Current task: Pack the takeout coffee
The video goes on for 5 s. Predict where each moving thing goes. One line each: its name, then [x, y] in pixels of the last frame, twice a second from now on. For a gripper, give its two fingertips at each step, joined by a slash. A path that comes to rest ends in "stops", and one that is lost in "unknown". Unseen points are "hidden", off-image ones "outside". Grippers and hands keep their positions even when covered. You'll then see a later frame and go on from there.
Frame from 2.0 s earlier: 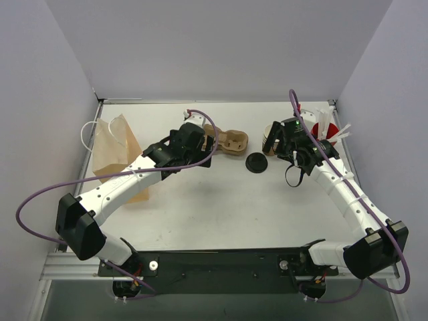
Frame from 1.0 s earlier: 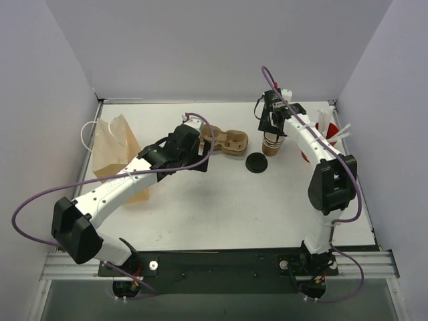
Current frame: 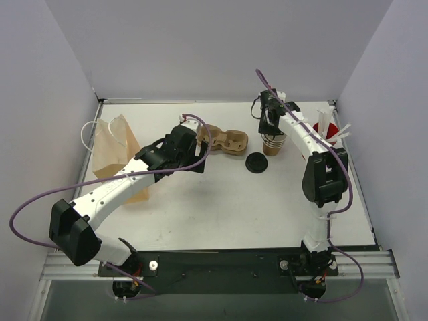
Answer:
brown paper cup: [274, 138] [276, 138] [276, 138] [276, 133] [274, 125] [244, 177] [231, 182] [227, 181] stops
left gripper: [205, 142]/[168, 136] [204, 142]/[167, 136] [204, 142]/[167, 136] [202, 140]/[165, 135] [196, 136]/[158, 132] [186, 136]/[146, 135] [183, 141]/[143, 140] stops
right gripper: [264, 135]/[270, 136] [265, 134]/[270, 135] [265, 132]/[270, 134] [263, 128]/[267, 129] [260, 119]/[264, 121] [232, 172]/[236, 173] [219, 178]/[223, 178] [215, 177]/[221, 178] [228, 159]/[243, 161] [247, 161]/[265, 163] [247, 162]/[265, 163]

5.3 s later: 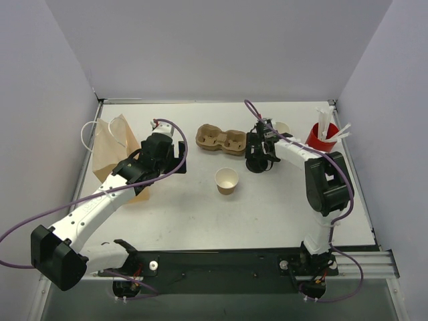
black cup lid: [256, 162] [256, 162] [257, 163] [258, 162] [256, 157] [234, 166] [227, 175] [226, 178] stops
right gripper: [247, 162]/[265, 164] [247, 162]/[266, 164] [247, 163]/[267, 164] [247, 162]/[269, 162] [244, 155]/[267, 156] [222, 166]/[245, 165] [215, 174]/[238, 172] [213, 177]/[237, 175] stops

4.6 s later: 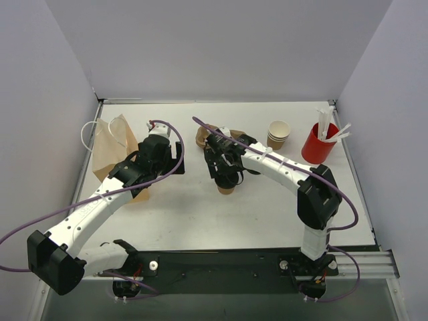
left gripper: [179, 141]/[140, 142] [180, 142]/[142, 144] [181, 144]/[142, 145] [181, 144]/[143, 145] [182, 145]/[146, 146] [186, 145]/[152, 146] [189, 146]/[160, 146] [208, 153]/[191, 152] [217, 154]/[206, 153] [220, 154]/[212, 153] [221, 155]/[213, 154]
right gripper: [213, 178]/[238, 176] [214, 178]/[238, 177] [210, 179]/[236, 178] [210, 179]/[235, 179] [214, 179]/[239, 179] [219, 177]/[242, 177] [219, 176]/[242, 175] [238, 174]/[252, 175] [241, 176]/[251, 177] stops

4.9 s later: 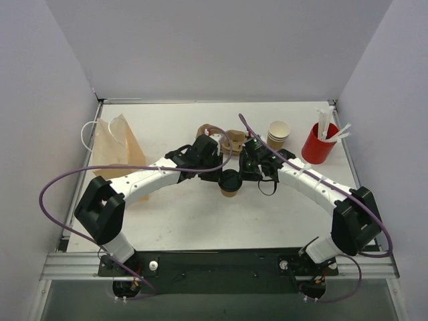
brown paper cup: [229, 184] [229, 183] [229, 183] [229, 183] [228, 182] [228, 182] [228, 182] [231, 182] [253, 183] [286, 187] [294, 188]
black cup lid: [230, 181] [230, 180] [230, 179] [230, 180] [229, 180] [228, 179] [229, 179] [232, 179] [255, 180] [287, 185] [296, 185]
left gripper: [221, 154]/[213, 154] [221, 155]/[213, 154] [221, 156]/[213, 154] [225, 154]/[217, 152] [212, 144]/[204, 142] [199, 137]/[190, 136] [197, 140]/[188, 138] [196, 140]/[187, 139] stops
right gripper: [241, 178]/[249, 179] [241, 178]/[249, 180] [240, 178]/[248, 180] [238, 177]/[248, 181] [226, 178]/[244, 179] [216, 179]/[240, 177] [216, 182]/[240, 178] [219, 182]/[244, 178] [241, 179]/[266, 179] [274, 178]/[299, 185] [281, 178]/[307, 186]

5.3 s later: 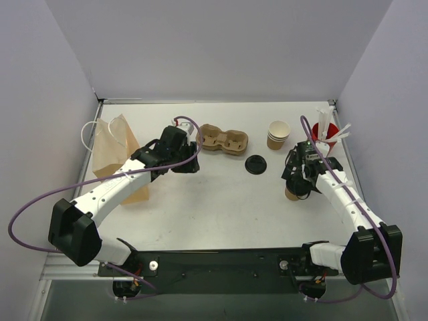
left gripper: [194, 142]/[185, 141] [192, 141]/[183, 141] [189, 141]/[181, 140] [187, 140]/[179, 140] [188, 140]/[179, 139] [192, 134]/[183, 134] [197, 131]/[190, 131] [202, 136]/[196, 135] stops
right gripper: [283, 177]/[309, 185] [271, 166]/[292, 172] [256, 153]/[273, 157] [243, 140]/[254, 142] [241, 138]/[251, 140] [240, 140]/[248, 142] stops

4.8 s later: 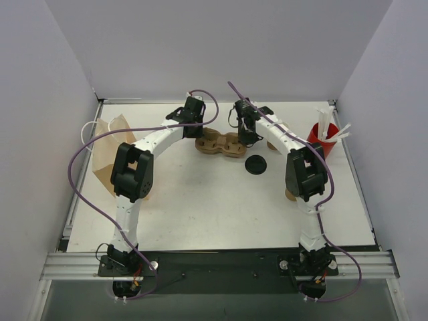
cardboard cup carrier: [221, 142] [221, 139] [221, 137] [224, 142] [227, 174] [233, 200] [234, 200] [234, 200] [233, 199] [232, 197] [231, 193]
left gripper: [202, 134]/[199, 134] [202, 132]/[198, 132] [201, 130]/[198, 130] [202, 136]/[198, 135] [205, 167]/[202, 166] [210, 190]/[204, 186] [202, 156]/[195, 152] [189, 139]/[182, 134] [167, 128]/[159, 123] [136, 125]/[126, 120] [110, 121]/[99, 118]
right gripper: [242, 142]/[246, 143] [242, 139]/[246, 139] [243, 135]/[247, 136] [247, 141]/[251, 142] [249, 161]/[259, 162] [241, 181]/[258, 183] [229, 193]/[246, 195] [223, 197]/[239, 198] [224, 199]/[235, 200] [225, 197]/[233, 198] [225, 194]/[232, 194]

